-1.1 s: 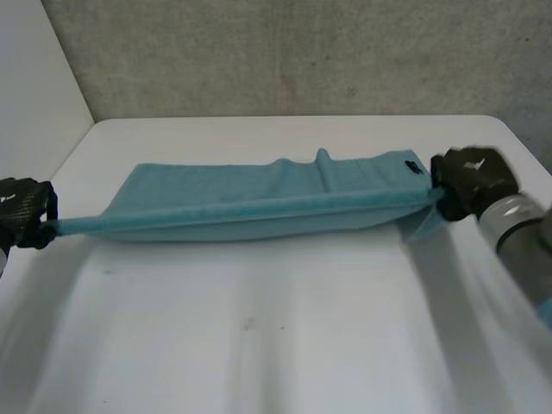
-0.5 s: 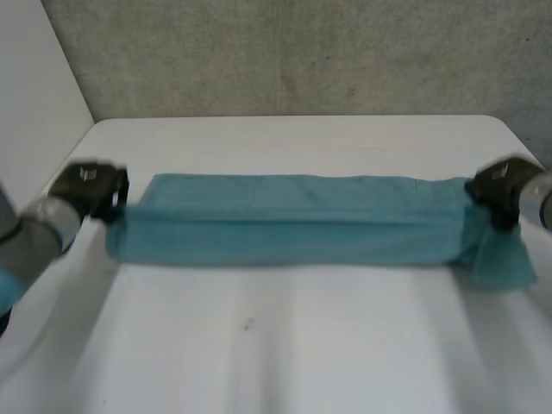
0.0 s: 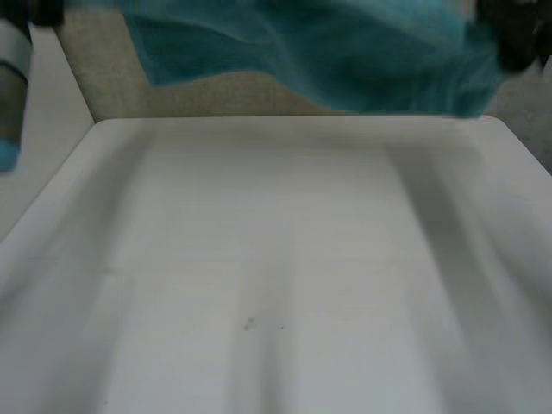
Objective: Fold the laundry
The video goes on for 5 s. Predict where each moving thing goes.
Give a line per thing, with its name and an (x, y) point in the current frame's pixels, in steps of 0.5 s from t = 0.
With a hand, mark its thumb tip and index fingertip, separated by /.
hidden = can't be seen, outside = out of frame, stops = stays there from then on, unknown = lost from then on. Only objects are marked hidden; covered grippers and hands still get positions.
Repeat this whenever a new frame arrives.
teal towel: (315, 47) (321, 213) (319, 213) (319, 224) (319, 235) (319, 243) (321, 235) (310, 205) (313, 209) (315, 211) (324, 213)
left black robot hand: (59, 14)/(62, 3) (123, 193)/(122, 183) (110, 195)/(107, 185) (98, 214)/(96, 204) (87, 233)/(85, 223) (84, 243)/(82, 232) (110, 213)/(113, 203) (136, 179)/(140, 166) (146, 212)/(154, 162) (154, 239)/(165, 159) (154, 241)/(164, 162)
right black robot hand: (511, 66)/(485, 30) (458, 260)/(427, 215) (488, 301)/(477, 248) (510, 298)/(500, 257) (533, 294)/(523, 267) (545, 280)/(534, 260) (521, 220)/(499, 191) (470, 166)/(462, 148) (483, 214)/(470, 172) (495, 253)/(480, 198) (504, 254)/(493, 219)

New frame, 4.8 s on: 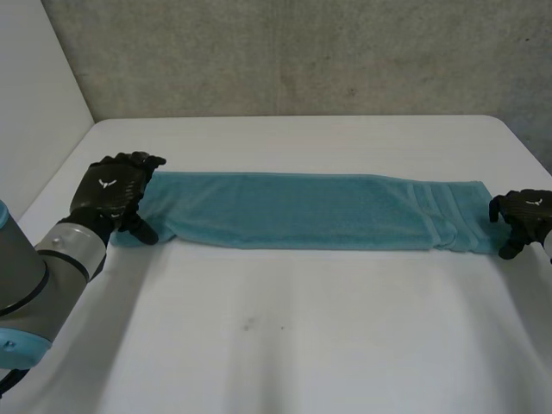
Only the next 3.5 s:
teal towel: (315, 211) (338, 215) (326, 219) (315, 223) (308, 226) (311, 226) (280, 228) (281, 229)
left black robot hand: (154, 241)/(165, 161) (154, 242)/(164, 163) (174, 235)/(188, 156) (194, 227)/(211, 149) (212, 228)/(233, 153) (212, 251)/(231, 180) (185, 227)/(198, 146) (244, 256)/(251, 188)
right black robot hand: (504, 254)/(493, 219) outside outside outside (370, 230)/(356, 170) (376, 242)/(366, 220) (239, 273)/(215, 246) (304, 260)/(288, 207)

